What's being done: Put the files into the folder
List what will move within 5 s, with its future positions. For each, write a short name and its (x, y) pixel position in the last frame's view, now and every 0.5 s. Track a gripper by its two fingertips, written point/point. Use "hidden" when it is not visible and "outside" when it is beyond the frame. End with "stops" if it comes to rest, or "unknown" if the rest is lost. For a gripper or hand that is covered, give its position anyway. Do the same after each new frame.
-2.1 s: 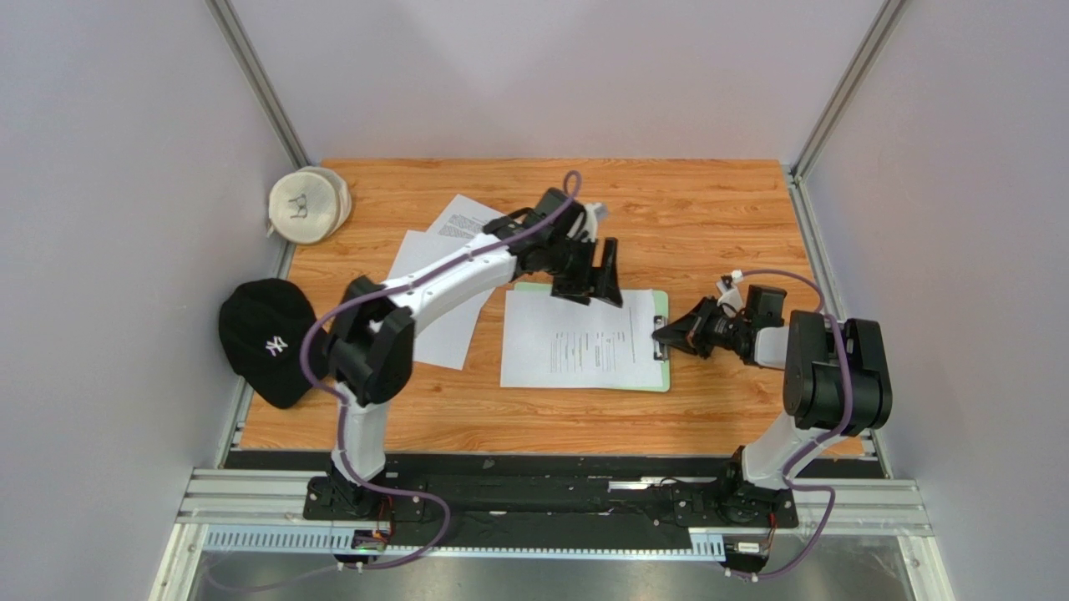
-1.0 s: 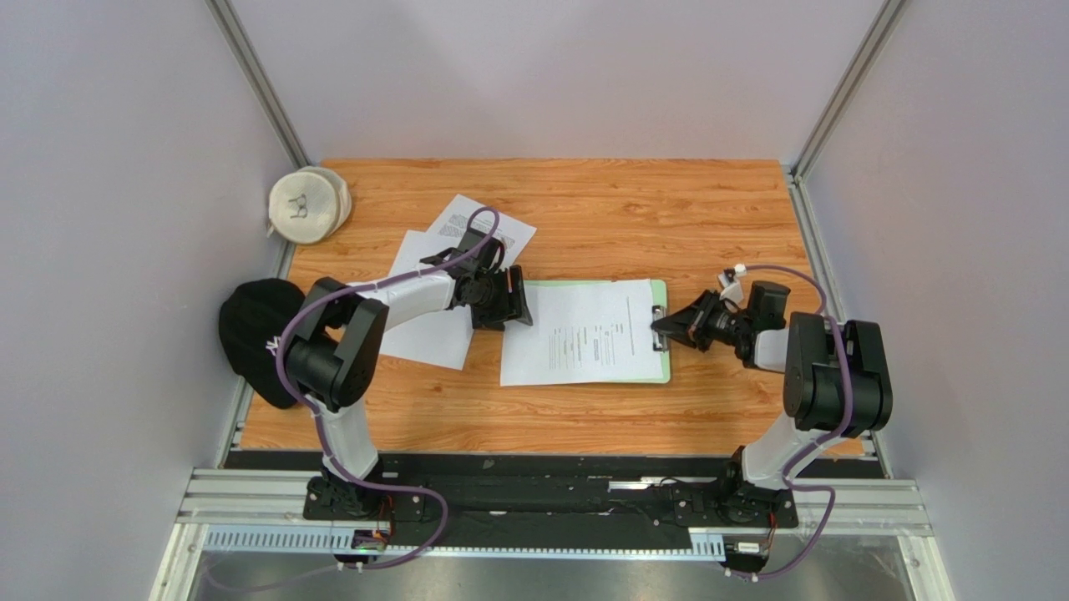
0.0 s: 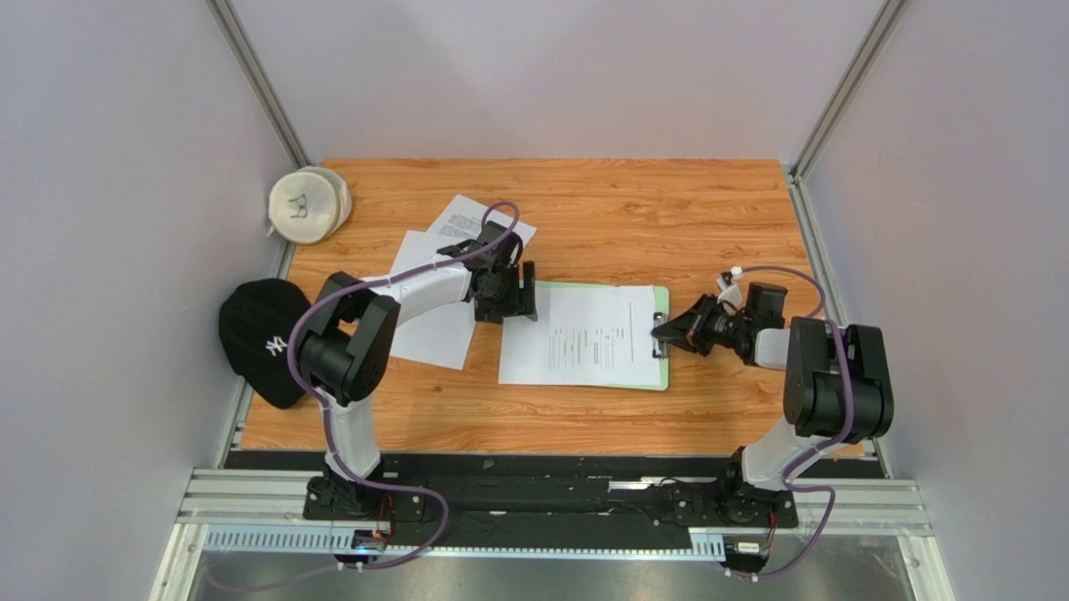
robot's left gripper: (503, 320)/(535, 317) (558, 317)/(578, 317) (578, 329)/(595, 327) (575, 325)/(592, 325) (576, 324)/(593, 323) (597, 323)/(613, 323) (604, 324)/(630, 322) (523, 305)/(557, 304) (486, 318)/(522, 316) (501, 312)/(534, 308) (504, 312)/(537, 308)

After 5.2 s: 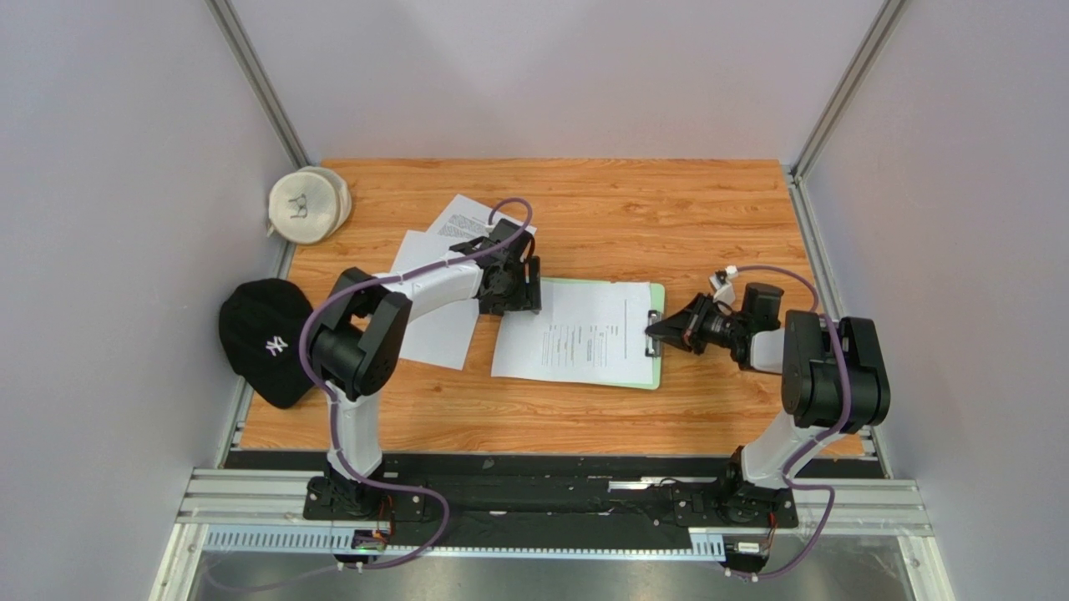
robot's left gripper: (505, 313)/(538, 311) (502, 318)/(539, 319) (539, 308)/(579, 312) (539, 321)/(579, 324) (545, 320)/(585, 321) (560, 319)/(599, 319) (579, 321)/(617, 321) (585, 304)/(624, 306) (494, 335)/(535, 338) (478, 345)/(519, 346) (478, 345)/(518, 346)

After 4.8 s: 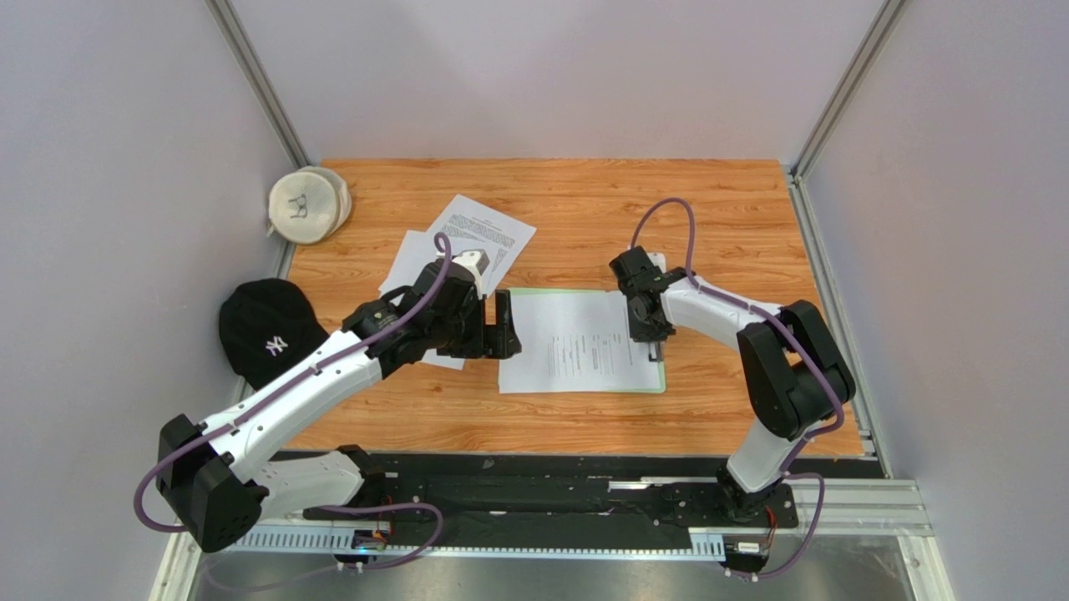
green clipboard folder: (581, 341) (608, 334) stops
sheet with sparse printed text: (576, 342) (603, 336) stops
robot's left gripper: (478, 345)/(519, 347) (478, 346)/(518, 347) (406, 322)/(445, 302) (410, 316)/(444, 297) (422, 342)/(451, 317) (434, 355)/(457, 326) (445, 360)/(464, 329) (450, 360)/(466, 328) (452, 359)/(468, 328) (426, 321)/(452, 291) (418, 338)/(444, 308)
robot's right gripper: (649, 339)/(652, 339) (675, 338)/(675, 338) (596, 299)/(638, 299) (479, 261)/(513, 260) (471, 258)/(505, 248) (487, 289)/(520, 294) (477, 336)/(501, 343) (467, 345)/(490, 350) (467, 334)/(496, 339) (488, 338)/(523, 336) (471, 349)/(506, 342)

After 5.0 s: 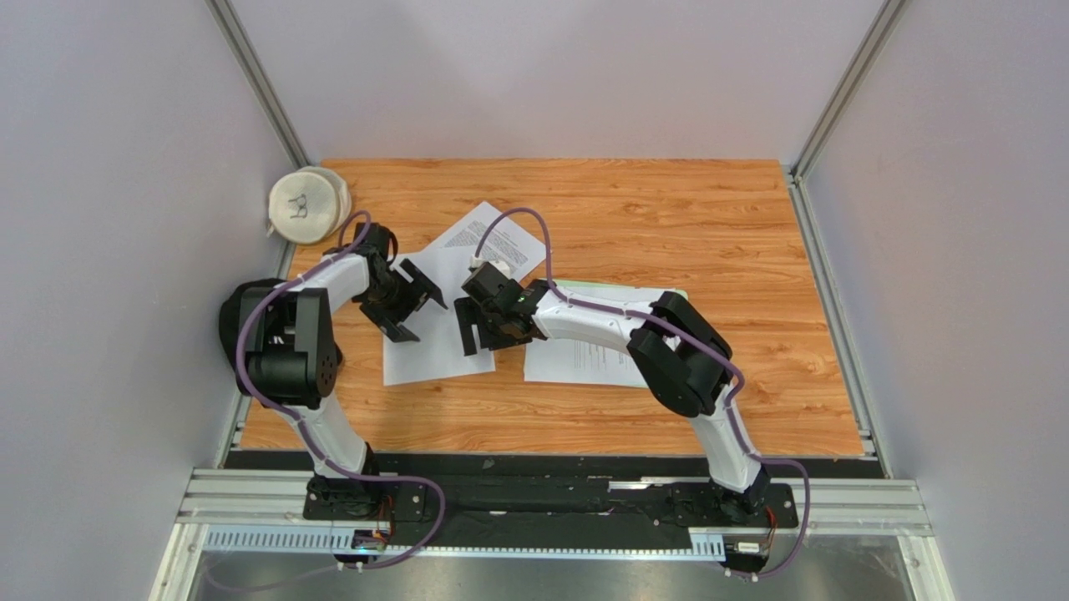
blank white sheet: (438, 316) (439, 320) (439, 322) (445, 321) (446, 319) (497, 344) (553, 353) (577, 338) stops
robot's left gripper: (418, 338)/(444, 308) (430, 347)/(452, 314) (434, 349)/(455, 317) (434, 349)/(455, 317) (429, 348)/(452, 317) (415, 277)/(445, 255) (468, 317)/(499, 300) (500, 316)/(531, 300) (484, 320)/(518, 314) (488, 335)/(521, 332) (488, 342)/(520, 339)
robot's right gripper: (470, 349)/(506, 342) (455, 350)/(489, 343) (456, 339)/(485, 340) (452, 323)/(476, 329) (472, 335)/(474, 335) (550, 341)/(553, 339) (607, 329)/(609, 326) (627, 304)/(641, 279) (629, 319)/(676, 316) (632, 387)/(653, 397) (633, 387)/(644, 394)

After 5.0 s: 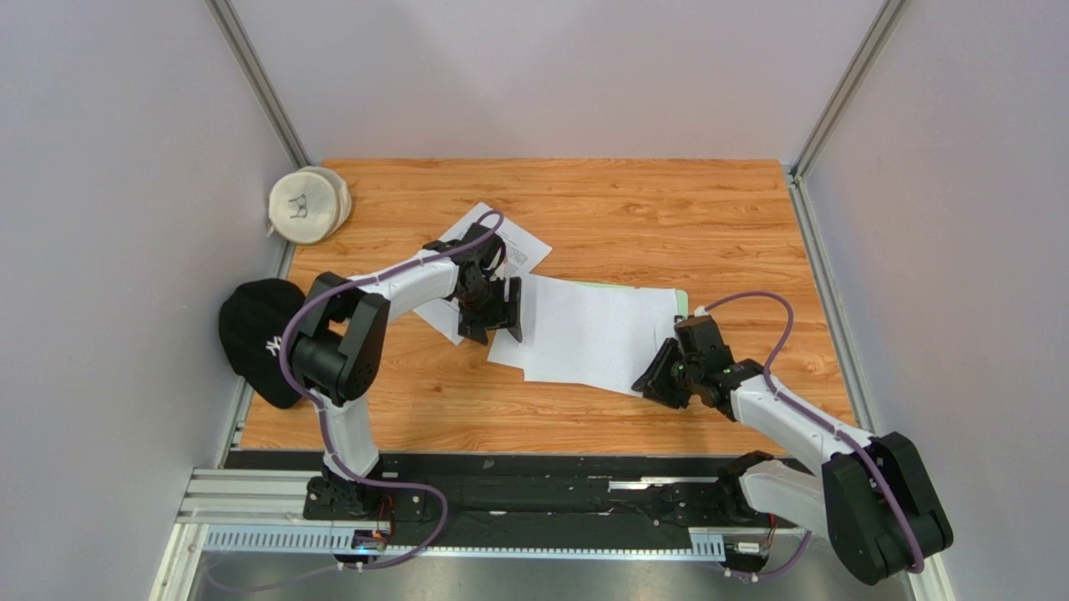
blank white sheet: (575, 336) (573, 334) (573, 334) (573, 334) (579, 334) (588, 334) (591, 334) (591, 334) (592, 334) stops
robot's left gripper: (488, 342)/(520, 339) (489, 337)/(521, 334) (483, 324)/(519, 323) (493, 338)/(527, 331) (496, 354)/(528, 341) (505, 357)/(535, 344) (507, 359)/(538, 346) (502, 317)/(535, 306) (507, 321)/(539, 311) (517, 323)/(548, 314) (522, 321)/(554, 312)
robot's right gripper: (634, 387)/(644, 393) (645, 390)/(645, 390) (630, 347)/(660, 355) (653, 338)/(681, 350) (643, 351)/(666, 359) (641, 350)/(660, 357) (645, 343)/(667, 350) (646, 344)/(671, 351) (647, 345)/(673, 352) (658, 344)/(686, 352) (661, 332)/(685, 339)

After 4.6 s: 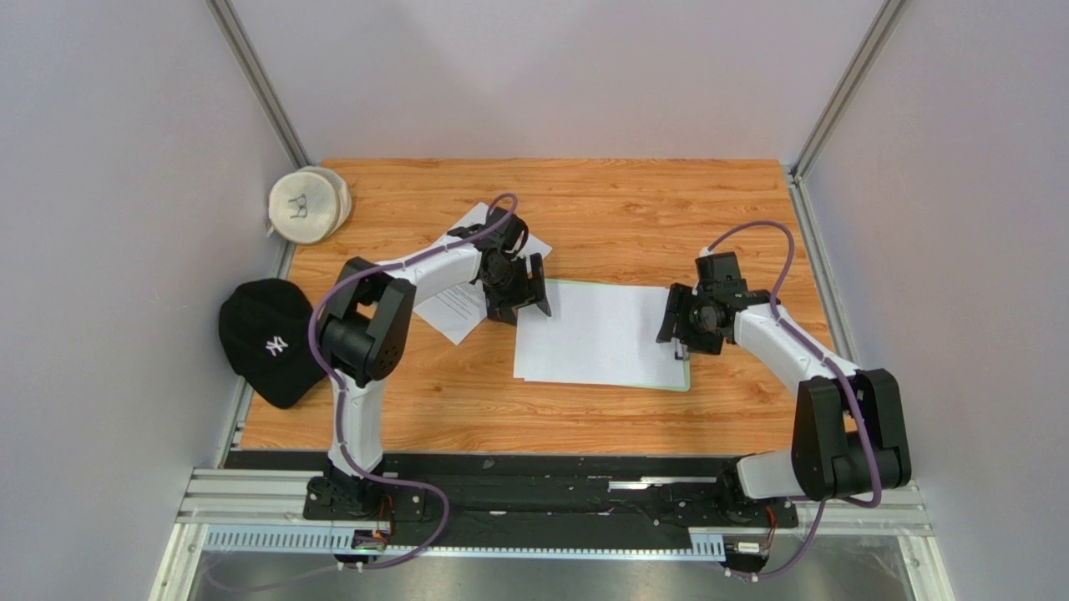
robot's left gripper: (518, 323)/(549, 313) (523, 322)/(555, 313) (510, 299)/(543, 294) (548, 319)/(575, 318) (548, 321)/(575, 319) (547, 323)/(574, 322) stops
robot's right gripper: (659, 340)/(687, 348) (662, 331)/(682, 336) (669, 329)/(684, 333) (671, 332)/(680, 334) (674, 333)/(678, 333) (663, 325)/(692, 328) (668, 325)/(696, 327) (681, 332)/(696, 335) (682, 326)/(682, 326) (668, 326)/(677, 327) (661, 321)/(688, 327)

